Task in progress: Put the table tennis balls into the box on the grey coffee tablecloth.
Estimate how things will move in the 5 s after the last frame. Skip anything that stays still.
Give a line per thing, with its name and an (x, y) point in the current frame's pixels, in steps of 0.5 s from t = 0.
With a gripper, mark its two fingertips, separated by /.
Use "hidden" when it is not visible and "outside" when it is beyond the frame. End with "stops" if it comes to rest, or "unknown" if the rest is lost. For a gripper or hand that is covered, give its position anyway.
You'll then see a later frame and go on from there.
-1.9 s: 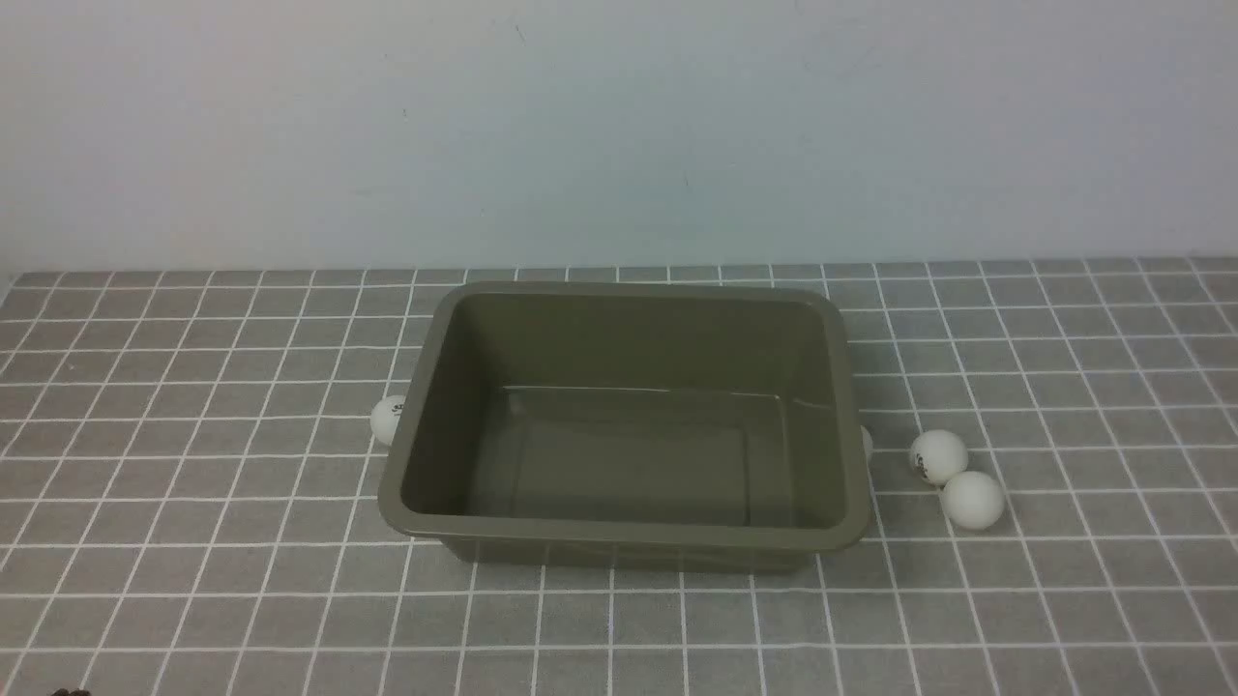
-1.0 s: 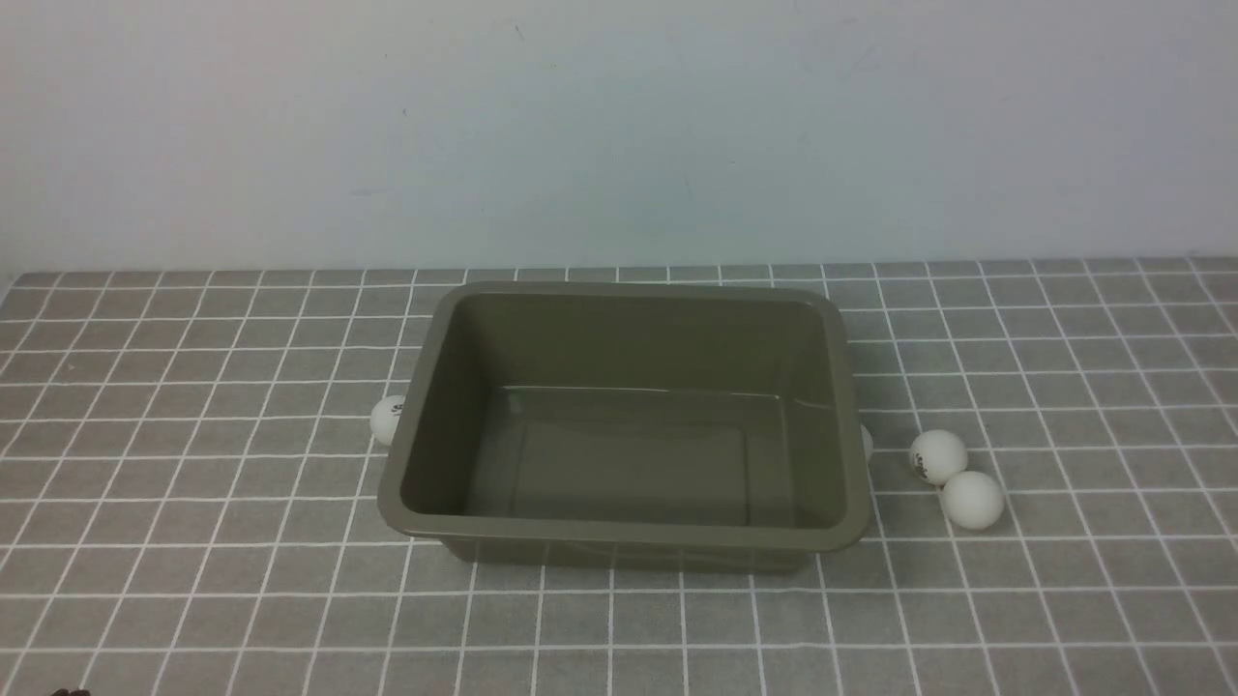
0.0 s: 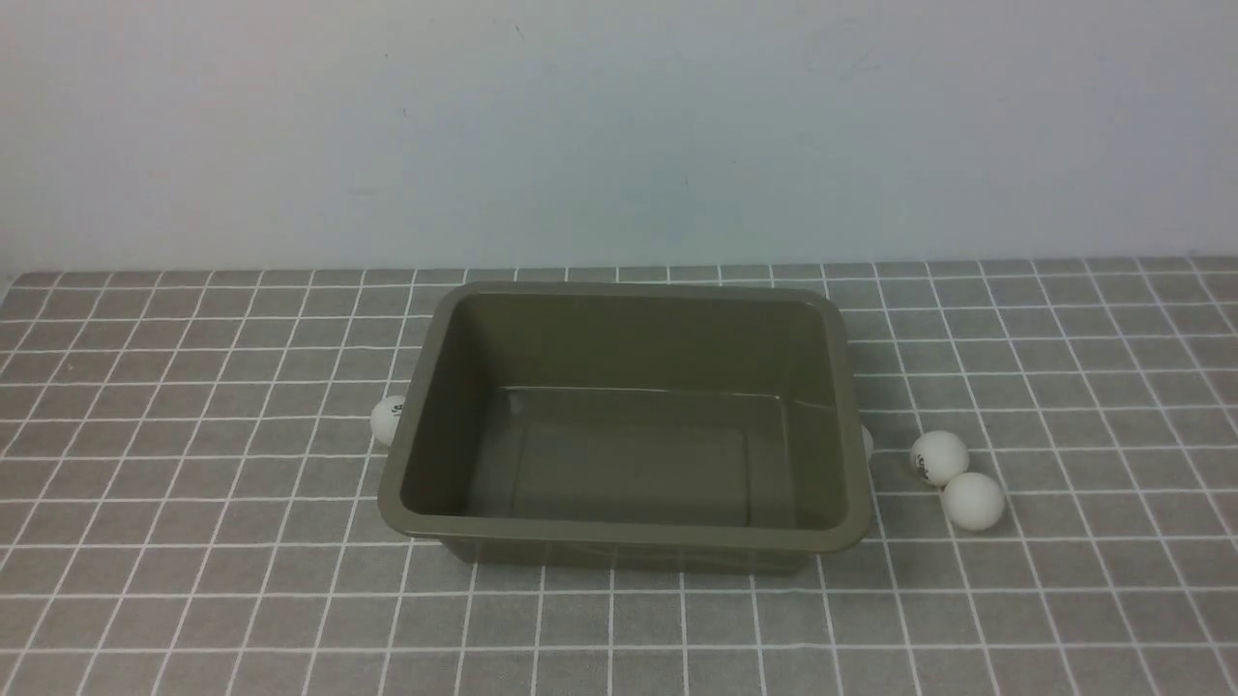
olive plastic box: (627, 425) (627, 425) (627, 425) (641, 427) (668, 431) (679, 433) (708, 434) (727, 434) (733, 433) stops
white table tennis ball: (973, 501) (973, 501) (973, 501) (976, 505) (985, 514) (987, 418) (844, 422) (733, 442) (679, 432) (625, 421) (640, 412)
white table tennis ball: (847, 445) (847, 445) (847, 445) (864, 437) (904, 418) (922, 400) hidden hidden hidden hidden hidden
white table tennis ball: hidden hidden hidden hidden (447, 507) hidden (489, 530) hidden hidden hidden hidden
robot's left gripper: outside (228, 540)/(228, 540) (335, 524)/(335, 524) (431, 476)/(431, 476) (388, 483)/(388, 483) (389, 513)/(411, 518) (415, 512)/(485, 530) (460, 511)/(527, 531) (482, 532)/(521, 546) (440, 429)/(483, 438) (576, 432)/(617, 444)
robot's right gripper: outside outside (1136, 425)/(1137, 425) (1011, 437)/(1080, 440) (938, 494)/(1014, 492) (967, 421)/(1018, 424) (794, 340)/(856, 337) (818, 349)/(900, 332) (824, 349)/(900, 333) (949, 330)/(1016, 328) (992, 390)/(995, 390)

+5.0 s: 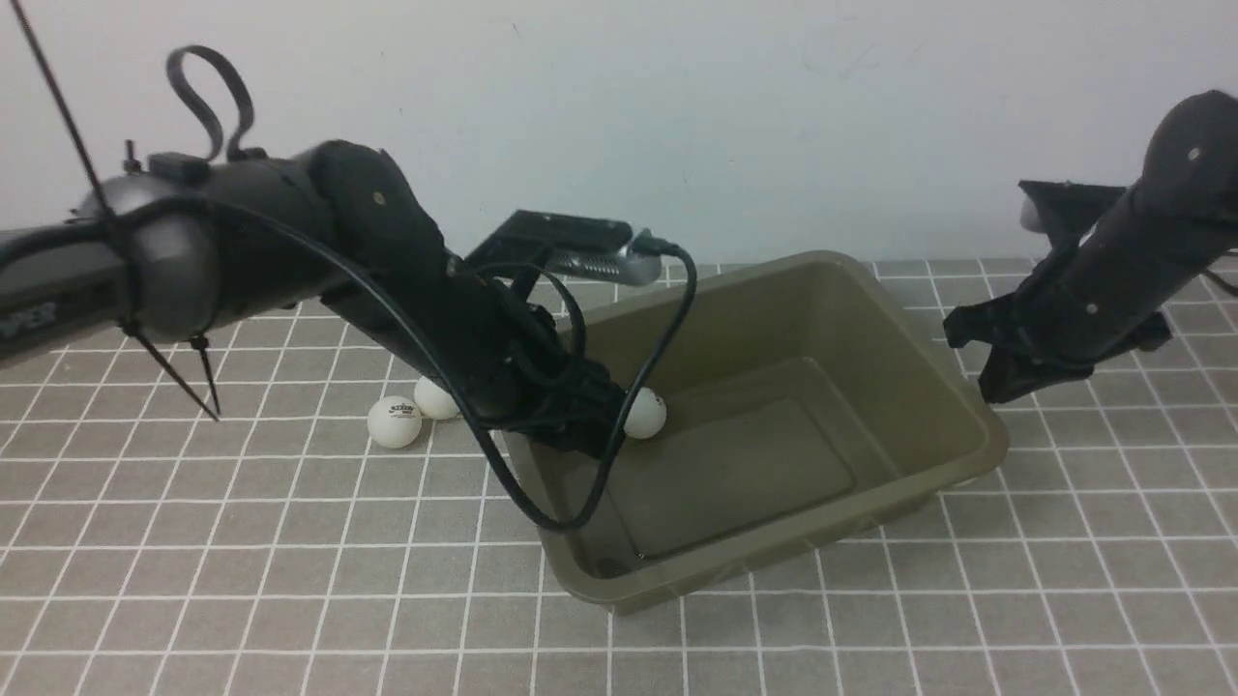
olive plastic box: (739, 431) (688, 438) (667, 441) (667, 441) (667, 441) (667, 441) (667, 441) (667, 441) (694, 439) stops
white table tennis ball: (640, 412) (651, 410) (675, 408) (709, 403) (732, 398) (734, 398) (736, 398) (750, 394) (811, 400) (814, 396) (804, 394)
white table tennis ball: hidden (954, 458) (954, 458) (954, 458) (935, 441) (889, 399) (842, 356) (764, 425) (722, 483) (681, 514) (683, 503)
white table tennis ball: hidden (913, 391) (913, 391) (913, 391) (913, 391) (913, 391) (913, 391) (913, 391) (913, 391) (913, 391) (930, 357)
white table tennis ball: (395, 421) (395, 421) (395, 421) (392, 421) (428, 418) (525, 415) (622, 412) (700, 400) (745, 404) (756, 398) (738, 403)
white table tennis ball: (441, 394) (441, 394) (441, 394) (441, 394) hidden hidden hidden (441, 394) (441, 394) (348, 311) (479, 385)
white table tennis ball: hidden (516, 481) (519, 487) (525, 498) (528, 514) (528, 534) (528, 553) (534, 565) (569, 543) (631, 543) (615, 542)
robot's left gripper: (576, 432)/(617, 444) (450, 372)/(526, 392) (320, 359)/(330, 361) (355, 388)/(422, 406) (349, 412)/(388, 424) (501, 357)/(542, 369) (406, 281)/(421, 283) (342, 362)/(377, 366) (406, 372)/(469, 386) (337, 314)/(380, 326) (549, 360)/(585, 371)
robot's right gripper: (992, 390)/(995, 390) (897, 416)/(897, 416) (999, 342)/(1000, 342) (1021, 317)/(1023, 317) (1028, 327)/(1065, 326) (924, 456)/(991, 456) (933, 309)/(986, 313) (774, 363)/(849, 353) (917, 312)/(1006, 309) (913, 356)/(992, 358) (889, 391)/(932, 395)

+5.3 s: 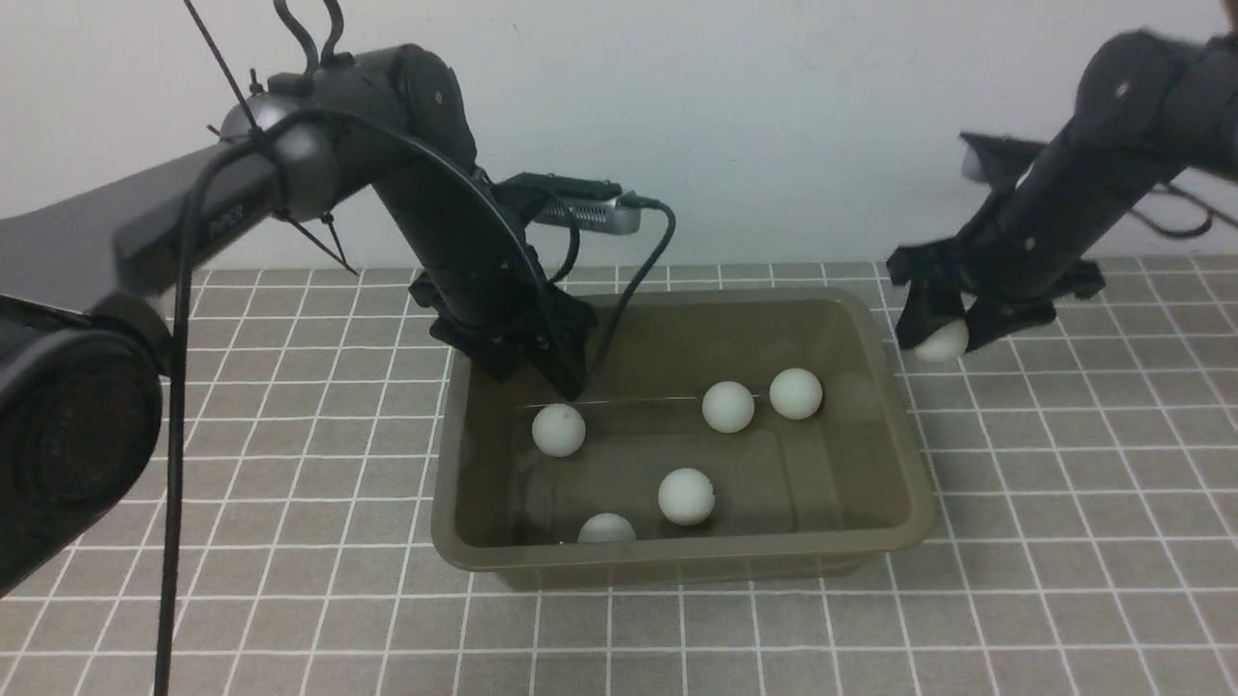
white table tennis ball: (940, 336) (785, 394) (739, 462) (716, 464) (701, 461) (690, 461) stops
white table tennis ball: (557, 429) (602, 491) (632, 497) (644, 495) stops
robot's left gripper: (520, 378)/(577, 395) (451, 136)/(451, 136) (319, 277)/(319, 277) (278, 373)/(278, 373) (189, 391)/(189, 391) (57, 526)/(57, 526) (2, 545)/(2, 545) outside stops
robot's right gripper: (907, 340)/(954, 345) (774, 348)/(835, 339) (1056, 16)/(1060, 15) outside outside outside outside outside outside outside outside

